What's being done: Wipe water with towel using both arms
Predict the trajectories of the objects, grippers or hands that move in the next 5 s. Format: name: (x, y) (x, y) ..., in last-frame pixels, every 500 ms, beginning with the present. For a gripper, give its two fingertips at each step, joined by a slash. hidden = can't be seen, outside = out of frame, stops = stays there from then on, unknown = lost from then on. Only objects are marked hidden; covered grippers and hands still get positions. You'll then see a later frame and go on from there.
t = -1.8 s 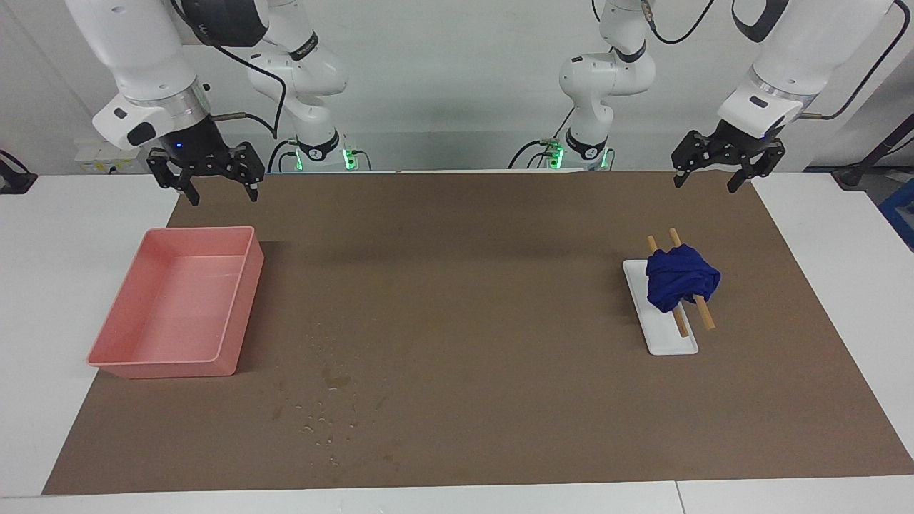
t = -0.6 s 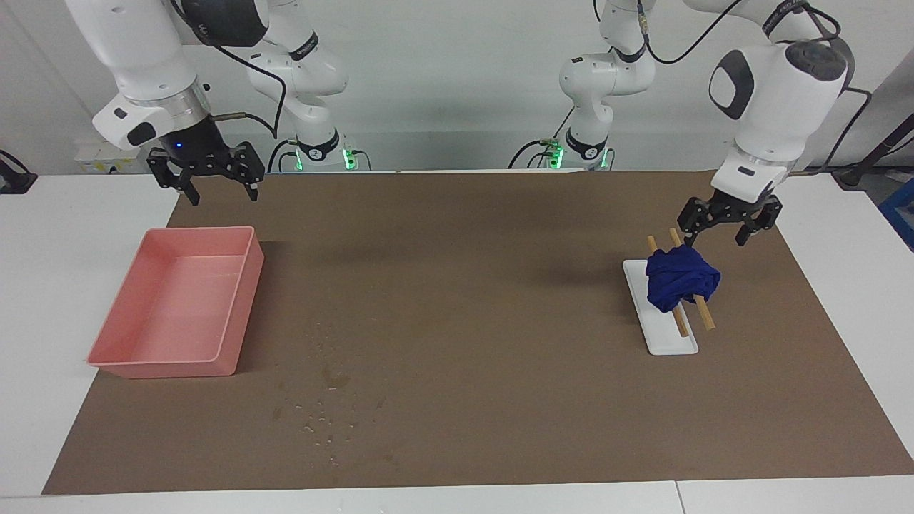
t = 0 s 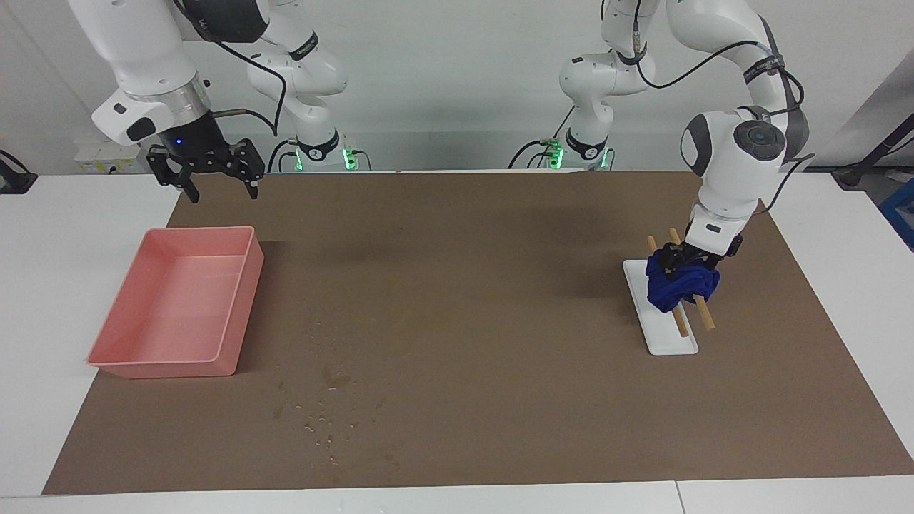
blue towel: (681, 278) (681, 278) (673, 274) (614, 262) (508, 261) (469, 250) (447, 236) (421, 219) (410, 215) stops
robot's left gripper: (671, 277)/(710, 268) (686, 273)/(699, 269) (688, 267)/(696, 264) (631, 252)/(632, 248) (525, 253)/(523, 247) (477, 240)/(474, 234) (466, 229)/(463, 223) (433, 207)/(431, 201) (426, 202)/(423, 197) (418, 199)/(415, 194) (415, 198)/(412, 193)
robot's right gripper: (198, 198)/(253, 195) (203, 190)/(259, 185) (207, 188)/(262, 183) (213, 186)/(268, 181) (285, 173)/(331, 172) (326, 170)/(363, 174) (367, 180)/(376, 198) (405, 193)/(407, 214) (403, 198)/(406, 220) (407, 206)/(412, 221) (405, 212)/(409, 216)

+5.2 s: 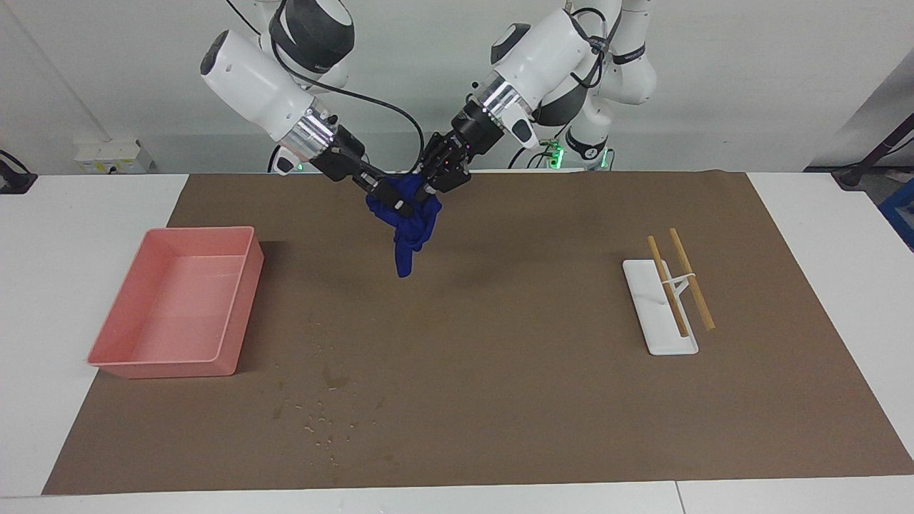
blue towel: (406, 218) (406, 219) (408, 261) (379, 288) (342, 311) (328, 338) (331, 362) (336, 383) (339, 392) stops
robot's left gripper: (416, 200)/(412, 191) (473, 228)/(465, 206) (531, 242)/(553, 229) (621, 234)/(664, 229) (657, 209)/(706, 212) (675, 194)/(725, 197) stops
robot's right gripper: (406, 211)/(410, 214) (401, 212)/(408, 213) (402, 255)/(410, 256) (366, 294)/(375, 293) (333, 316)/(342, 313) (307, 346)/(317, 343) (309, 372)/(319, 368) (320, 392)/(331, 388) (323, 403)/(333, 399) stops

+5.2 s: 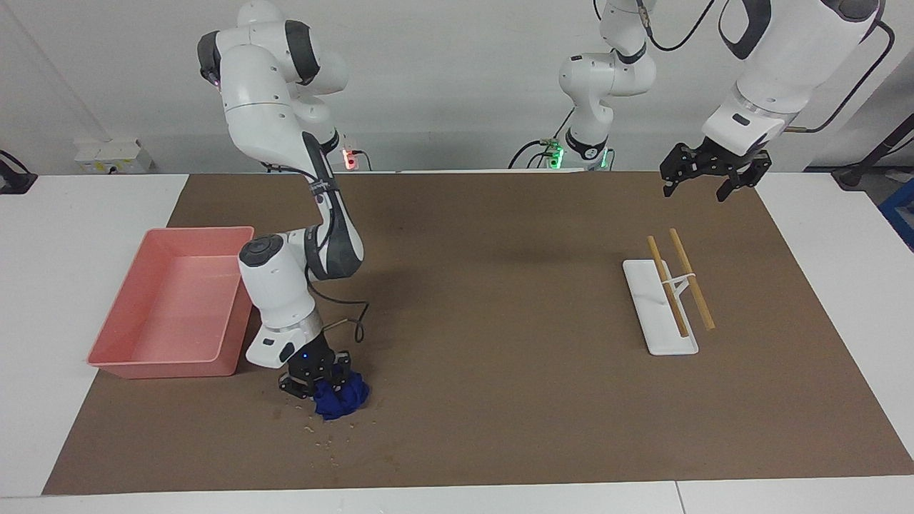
blue towel: (340, 397) (344, 378) (316, 306) (229, 259) (193, 268) (205, 291) (209, 299) stops
robot's right gripper: (323, 404)/(333, 400) (338, 383)/(349, 380) (300, 296)/(312, 293) (199, 236)/(212, 231) (185, 255)/(196, 251) (166, 259)/(185, 251) (145, 247)/(197, 226) (202, 180)/(258, 170) (207, 181)/(262, 171) (221, 178)/(276, 167) (238, 193)/(292, 182)

